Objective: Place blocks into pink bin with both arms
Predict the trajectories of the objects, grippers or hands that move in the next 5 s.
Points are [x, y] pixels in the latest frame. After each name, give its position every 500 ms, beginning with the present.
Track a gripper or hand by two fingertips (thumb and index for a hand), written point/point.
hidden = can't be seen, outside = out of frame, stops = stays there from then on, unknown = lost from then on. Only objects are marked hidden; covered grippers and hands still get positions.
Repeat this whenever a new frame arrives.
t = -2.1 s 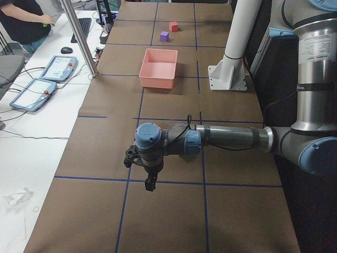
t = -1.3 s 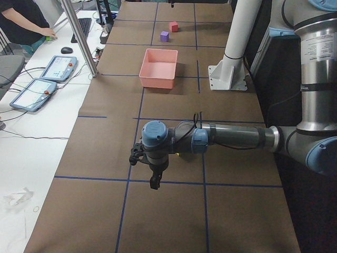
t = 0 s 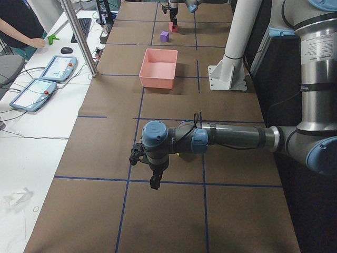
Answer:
red cube: [173, 27] [173, 27] [171, 30] [168, 35] [165, 39] [164, 51] [164, 61] stops
left gripper: [154, 189]/[159, 178] [154, 189]/[159, 178] [154, 188]/[159, 177] [153, 187]/[158, 176] [153, 185]/[158, 175] [146, 178]/[153, 167] [139, 165]/[149, 154] [140, 147]/[151, 137] [142, 136]/[153, 127] [145, 133]/[156, 124] [148, 133]/[158, 124]
right gripper: [174, 28]/[173, 24] [174, 30]/[172, 25] [171, 33]/[171, 29] [167, 37]/[168, 33] [164, 41]/[166, 37] [161, 44]/[164, 39] [158, 41]/[160, 35] [157, 25]/[156, 19] [158, 13]/[157, 8] [162, 7]/[163, 4] [165, 4]/[166, 1]
person's hand: [45, 41]/[44, 46] [29, 55]/[27, 60] [24, 59]/[22, 64] [24, 58]/[22, 63] [25, 58]/[23, 62] [25, 59]/[24, 63] stops

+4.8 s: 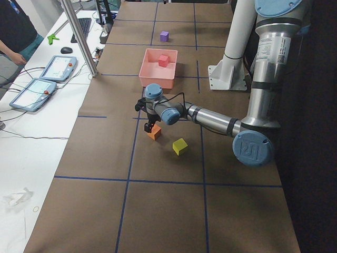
orange cube: [154, 132] [154, 132] [154, 132] [153, 119] [152, 104] [154, 80] [157, 78] [160, 77] stops
left gripper: [147, 132]/[157, 122] [148, 134]/[158, 126] [148, 136]/[158, 129] [148, 123]/[157, 116] [147, 108]/[155, 101] [152, 82]/[156, 76] [154, 77]/[158, 70] [157, 71]/[160, 64] [158, 69]/[161, 61] stops
right gripper: [165, 4]/[166, 1] [165, 4]/[166, 1] [165, 4]/[166, 1] [165, 4]/[166, 1] [166, 4]/[167, 1] [165, 8]/[166, 4] [164, 14]/[165, 10] [164, 21]/[165, 17] [164, 28]/[165, 23] [165, 33]/[166, 28] [165, 38]/[167, 33]

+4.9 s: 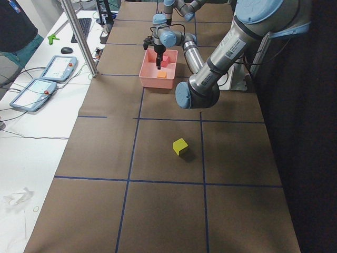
purple cube: hidden hidden hidden hidden [160, 50] [162, 66] [166, 68] stops
left gripper: [158, 69]/[161, 61] [156, 71]/[160, 63] [149, 91]/[158, 81] [143, 110]/[155, 100] [140, 124]/[155, 112] [143, 127]/[157, 116] [153, 136]/[166, 125] [160, 140]/[173, 129] [165, 141]/[179, 132] [171, 143]/[185, 135] [171, 146]/[186, 138]
right gripper: [165, 38]/[167, 33] [164, 39]/[166, 34] [162, 41]/[164, 36] [159, 43]/[162, 39] [158, 49]/[162, 44] [160, 59]/[165, 53] [162, 51]/[166, 46] [162, 48]/[166, 42] [163, 46]/[166, 40] stops

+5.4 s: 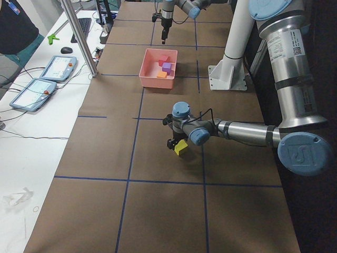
yellow cube: [180, 147] [180, 147] [181, 144] [176, 136] [162, 119] [153, 103] [151, 87] [150, 73] hidden hidden hidden
left gripper: [171, 149]/[186, 141] [171, 150]/[187, 143] [173, 148]/[186, 141] [169, 140]/[181, 133] [157, 123]/[167, 116] [149, 104]/[158, 98] [150, 83]/[156, 75] [150, 65]/[153, 57] [141, 86]/[148, 78] [132, 108]/[143, 98] [141, 152]/[149, 142]
right gripper: [163, 44]/[166, 38] [163, 44]/[166, 38] [162, 41]/[165, 35] [160, 34]/[162, 29] [158, 21]/[158, 16] [157, 14]/[155, 8] outside outside outside outside outside

